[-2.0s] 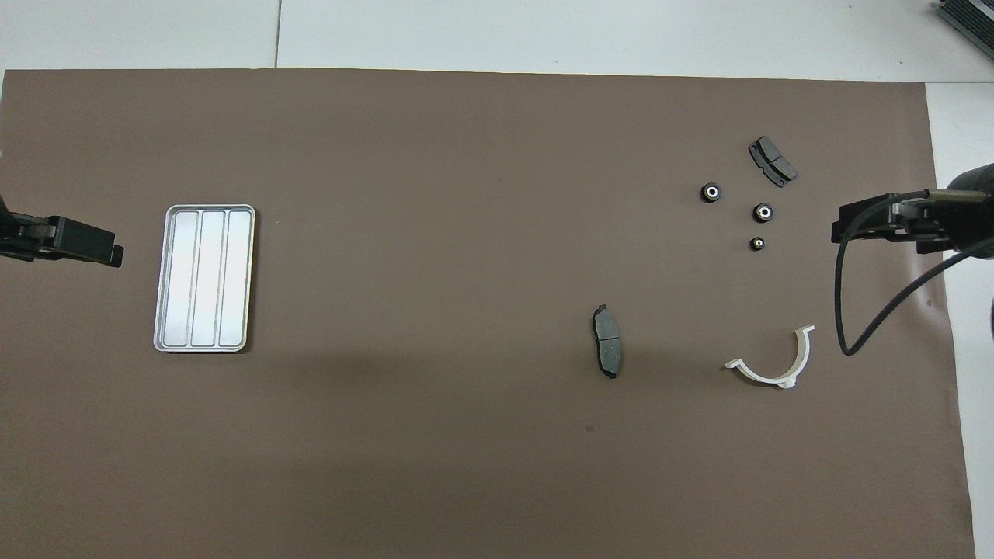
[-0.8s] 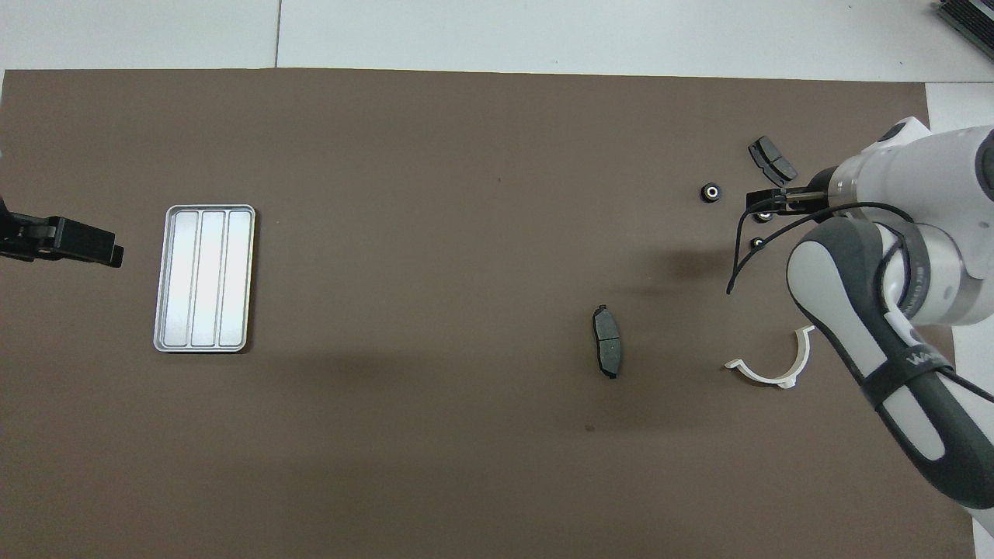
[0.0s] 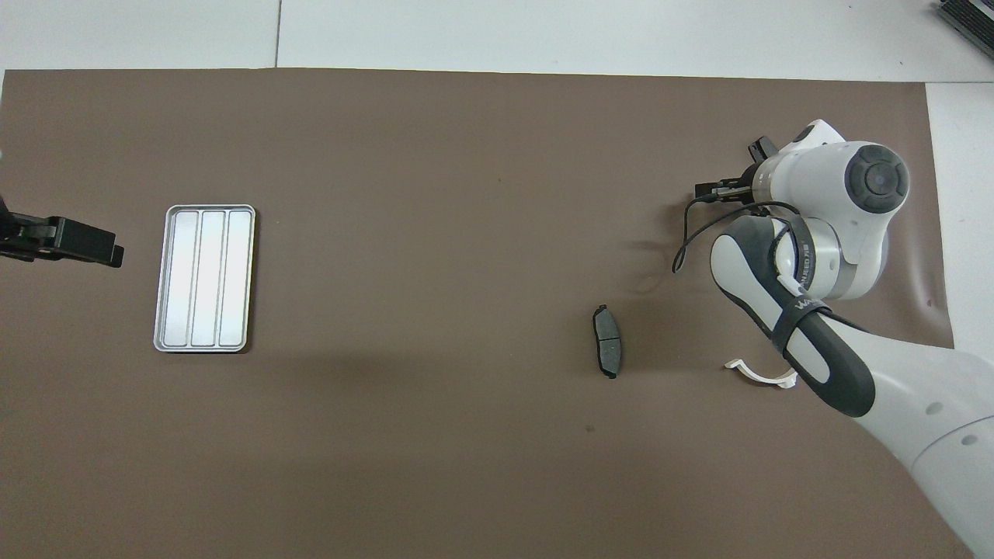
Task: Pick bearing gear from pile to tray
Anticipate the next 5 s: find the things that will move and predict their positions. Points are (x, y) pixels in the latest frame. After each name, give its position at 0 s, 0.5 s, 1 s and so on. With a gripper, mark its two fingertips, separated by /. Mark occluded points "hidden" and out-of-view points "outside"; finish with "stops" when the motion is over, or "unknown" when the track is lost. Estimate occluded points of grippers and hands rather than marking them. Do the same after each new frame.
black bearing gear: (710, 193) (706, 189) (702, 186) hidden hidden hidden (407, 275) (407, 275) (407, 275) (407, 275) hidden
robot's left gripper: (111, 255)/(28, 251) (111, 255)/(28, 251) (111, 255)/(28, 251) (111, 255)/(28, 251) (111, 255)/(28, 251) (111, 255)/(28, 251) (111, 255)/(28, 251) (111, 255)/(28, 251) (174, 226)/(96, 230) (371, 242)/(312, 260) (421, 256)/(371, 277)
robot's right gripper: (747, 187)/(703, 190) (726, 184)/(701, 187) (706, 172)/(687, 174) (593, 162)/(572, 163) (477, 203)/(456, 205) (415, 259)/(392, 261) (459, 234)/(414, 234) (621, 162)/(576, 153) (740, 186)/(698, 180) (774, 204)/(731, 204) (791, 210)/(749, 212)

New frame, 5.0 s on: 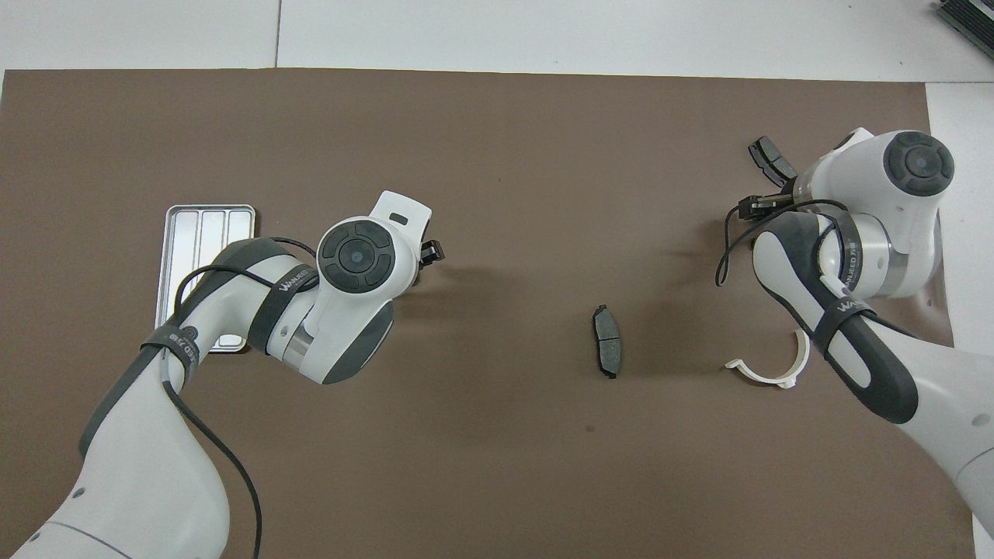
black bearing gear: hidden hidden hidden hidden (288, 247) (216, 285) (220, 309) stops
black bearing gear: (763, 213) (763, 213) (763, 213) (743, 199) (635, 174) (471, 203) (411, 206) hidden (413, 220) stops
robot's left gripper: (421, 256)/(371, 277) (417, 267)/(387, 281) (420, 268)/(394, 281) (405, 263)/(387, 272) (269, 232)/(248, 239) (211, 283)/(190, 288) (228, 300)/(195, 308) (226, 247)/(166, 259) (295, 189)/(237, 205) (405, 188)/(353, 203) (423, 204)/(383, 215)
robot's right gripper: (791, 210)/(749, 212) (784, 214)/(746, 216) (771, 213)/(751, 214) (756, 193)/(736, 195) (635, 168)/(614, 170) (481, 209)/(460, 213) (423, 205)/(400, 209) (426, 220)/(391, 223) (549, 173)/(516, 174) (684, 170)/(651, 175) (774, 206)/(739, 212)

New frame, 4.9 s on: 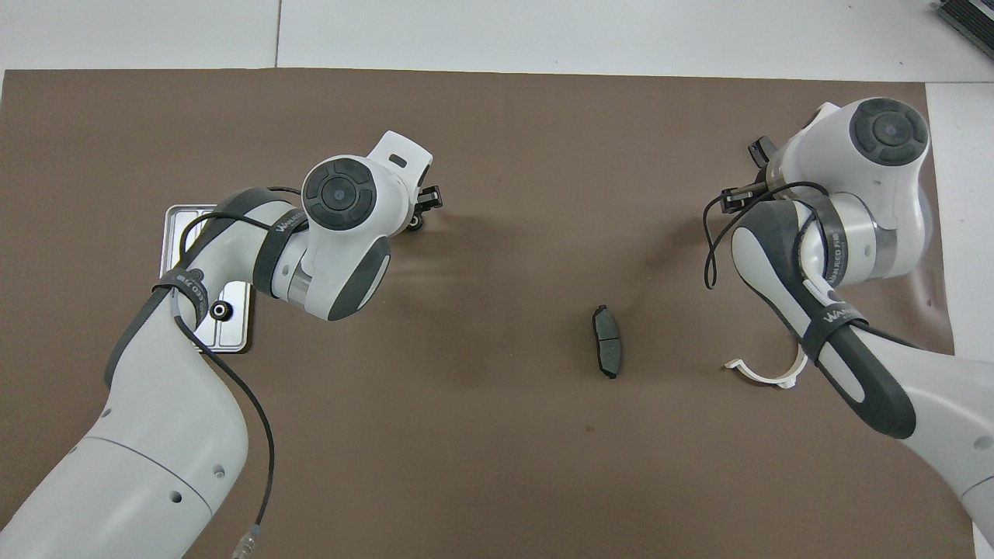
black bearing gear: (413, 220) hidden hidden hidden hidden (268, 191) (175, 239) (179, 279) (180, 293) (180, 293) hidden
small black bearing gear: hidden (756, 244) (756, 244) (756, 244) (741, 232) (651, 202) (502, 217) (407, 259) (373, 277) stops
robot's left gripper: (422, 201)/(382, 212) (432, 220)/(394, 229) (426, 212)/(394, 220) (421, 214)/(399, 220) (407, 203)/(388, 208) (265, 177)/(244, 182) (170, 243)/(148, 245) (180, 277)/(159, 278) (193, 284)/(149, 286) (211, 224)/(147, 222) (341, 227)/(283, 240)
robot's right gripper: (766, 198)/(731, 205) (792, 237)/(759, 242) (776, 239)/(748, 243) (767, 243)/(754, 245) (759, 231)/(745, 233) (662, 188)/(648, 191) (503, 210)/(489, 215) (418, 244)/(404, 249) (388, 272)/(365, 278) (447, 234)/(414, 237) (578, 196)/(537, 195)

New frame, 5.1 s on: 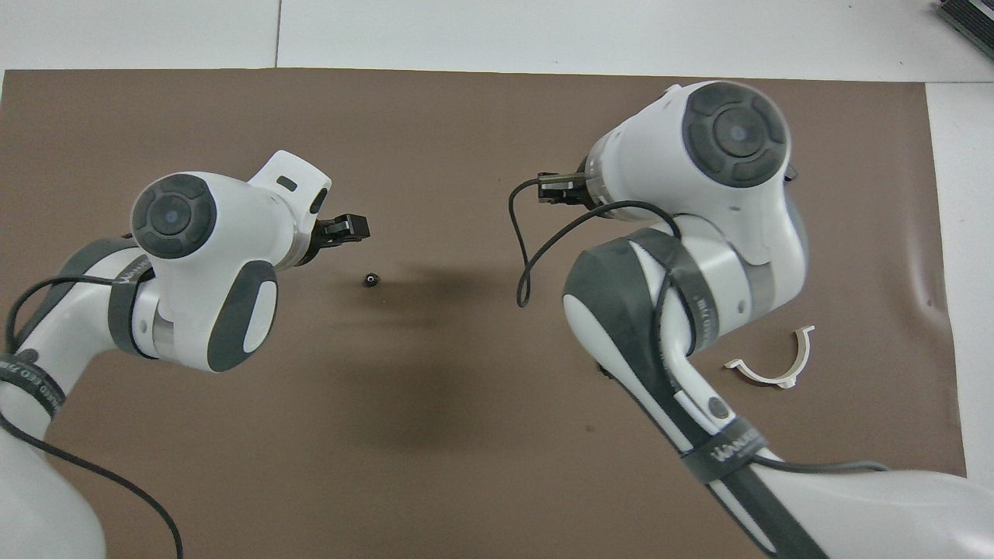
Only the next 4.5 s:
small black bearing gear: (371, 279) (371, 279) (371, 279) (371, 279) (315, 249) (197, 221) (211, 245) stops
robot's left gripper: (353, 231)/(296, 245) (384, 258)/(349, 270) (381, 272)/(360, 281) (378, 278)/(361, 284) (349, 252)/(336, 258) (192, 217)/(177, 219) (212, 245)/(198, 246) (223, 233)/(176, 235) (261, 246)/(200, 241) (187, 235)/(117, 228)
robot's right gripper: (597, 195)/(556, 195) (798, 249)/(740, 249) (893, 264)/(814, 262) (977, 245)/(898, 240) (973, 242)/(896, 235) outside/(914, 241) (985, 250)/(901, 247) stops

